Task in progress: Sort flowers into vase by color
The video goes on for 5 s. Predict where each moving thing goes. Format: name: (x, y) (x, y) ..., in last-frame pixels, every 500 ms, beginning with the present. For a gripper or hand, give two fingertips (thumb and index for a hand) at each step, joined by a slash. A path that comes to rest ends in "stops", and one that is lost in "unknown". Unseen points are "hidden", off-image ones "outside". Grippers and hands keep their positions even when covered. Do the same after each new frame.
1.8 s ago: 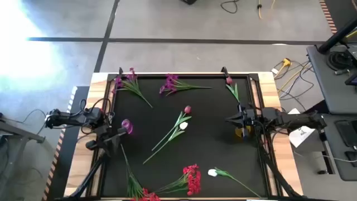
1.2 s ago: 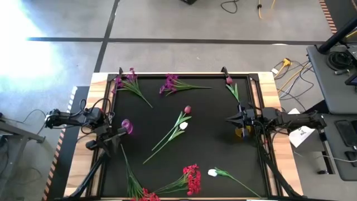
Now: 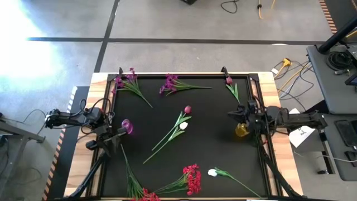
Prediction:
white tulip: (169, 140) (169, 140) (169, 140) (169, 140) (170, 139) (172, 134) (175, 129) (199, 116) (236, 96) (247, 94) (248, 94)
pink tulip: (175, 126) (175, 126) (175, 126) (175, 126) (175, 125) (173, 124) (170, 123) (168, 121) (167, 118) stops
right gripper: (228, 112)/(228, 114) (214, 108)/(215, 112) (200, 115)/(203, 121) (186, 123)/(191, 129) (175, 128)/(181, 135) (175, 128)/(179, 132) (175, 127)/(178, 129) (197, 113)/(199, 114) (235, 90)/(235, 92) (247, 90)/(247, 92) (248, 91)/(248, 94)

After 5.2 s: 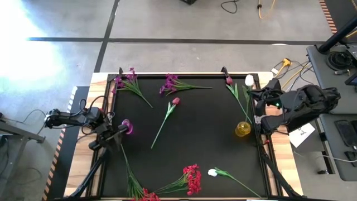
white tulip: (248, 94) (244, 99) (246, 104) stops
pink tulip: (166, 117) (166, 117) (166, 117) (166, 117) (166, 117) (166, 117) (166, 117) (166, 117) (166, 117) (167, 106) (146, 104)
left gripper: (120, 150)/(113, 154) (125, 144)/(119, 149) (127, 139)/(124, 143) (122, 119)/(119, 127) (131, 106)/(129, 114) (152, 104)/(150, 109) (165, 106)/(163, 113) (168, 107)/(173, 113) (169, 107)/(172, 109) (170, 99)/(171, 102) (149, 98)/(149, 100)
right gripper: (247, 91)/(247, 93) (244, 97)/(244, 99) (247, 100)/(247, 104) (246, 93)/(244, 100) (234, 83)/(231, 92) (225, 79)/(221, 89) (224, 81)/(220, 91) (228, 84)/(224, 92) (230, 84)/(226, 93) (230, 84)/(226, 93) (226, 85)/(222, 94)

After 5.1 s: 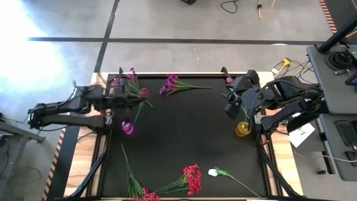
pink tulip: (141, 104) (129, 105) (120, 105) (122, 105) (123, 106) (124, 106) (125, 106) (123, 107) (118, 109) (116, 109) (115, 108)
left gripper: (143, 98)/(143, 100) (132, 100)/(132, 102) (123, 102)/(123, 104) (125, 102)/(125, 104) (127, 103)/(127, 105) (128, 102)/(128, 105) (127, 102)/(127, 104) (125, 102)/(125, 104) (119, 104)/(119, 106) (116, 104)/(116, 109) (110, 102)/(110, 113)
right gripper: (225, 85)/(221, 94) (222, 86)/(217, 94) (218, 87)/(213, 95) (217, 88)/(212, 95) (216, 88)/(210, 96) (215, 88)/(210, 96) (215, 88)/(210, 96) (215, 88)/(209, 95) (216, 87)/(210, 94) (215, 82)/(211, 91) (218, 78)/(213, 85)

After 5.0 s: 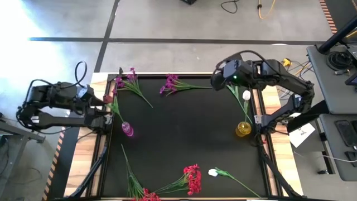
pink tulip: (237, 97) (237, 97) (237, 97) (237, 97) (237, 97) (231, 93) (201, 68) (180, 103) (175, 104) (171, 104) (148, 113)
left gripper: (110, 102)/(110, 113) (94, 90)/(90, 102) (103, 82)/(100, 94) (111, 74)/(110, 87) (119, 65)/(120, 79) (117, 65)/(118, 79) (134, 71)/(135, 84) (167, 94)/(167, 107) (178, 101)/(178, 112) (175, 106)/(175, 109) (151, 116)/(150, 118)
right gripper: (218, 78)/(213, 85) (226, 78)/(218, 82) (229, 80)/(223, 84) (232, 83)/(227, 86) (235, 86)/(231, 88) (231, 82)/(229, 83) (201, 70)/(201, 73) (176, 96)/(176, 98) (171, 98)/(171, 100) (173, 96)/(172, 103) (178, 94)/(175, 111)

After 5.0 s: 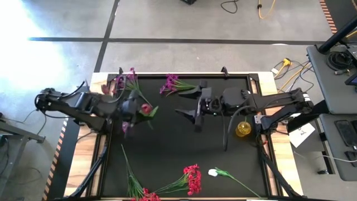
pink tulip: (148, 113) (132, 114) (128, 113) (128, 112) (125, 111) (127, 111) (128, 114) (129, 115) stops
left gripper: (151, 116)/(150, 118) (133, 116)/(132, 118) (129, 115)/(128, 117) (128, 114)/(127, 116) (125, 114)/(125, 116) (128, 112)/(127, 116) (127, 103)/(126, 113) (126, 94)/(125, 103) (130, 87)/(130, 96) (143, 85)/(143, 92) (151, 76)/(152, 82)
right gripper: (178, 94)/(175, 111) (187, 91)/(183, 106) (190, 89)/(186, 103) (192, 88)/(187, 102) (192, 88)/(187, 102) (191, 88)/(187, 102) (188, 88)/(186, 100) (182, 89)/(184, 99) (178, 88)/(182, 97) (180, 84)/(181, 94) (178, 80)/(181, 89)

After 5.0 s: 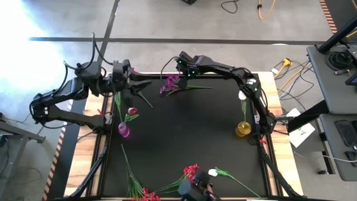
purple flower bunch: (178, 85) (178, 85) (178, 85) (178, 85) (179, 82) (182, 63) (193, 31) (182, 71) (167, 81) (162, 81) (137, 78)
left gripper: (151, 76)/(152, 82) (155, 76)/(156, 81) (157, 75)/(158, 81) (156, 75)/(156, 81) (149, 76)/(149, 82) (145, 75)/(145, 82) (159, 73)/(159, 85) (174, 89)/(172, 103) (175, 91)/(173, 101) (170, 95)/(170, 97) (143, 92)/(142, 94)
right gripper: (178, 80)/(181, 89) (189, 67)/(191, 76) (193, 68)/(195, 77) (193, 83)/(194, 90) (193, 84)/(194, 87) (196, 70)/(196, 72) (206, 51)/(208, 54) (194, 89)/(194, 91) (176, 98)/(176, 101) (174, 92)/(171, 100) (179, 85)/(176, 100)
hand on the right: (203, 194)/(209, 186) (209, 188)/(212, 179) (210, 191)/(215, 181) (212, 197)/(218, 187) (218, 194)/(223, 184) (222, 193)/(225, 182) outside outside outside outside outside

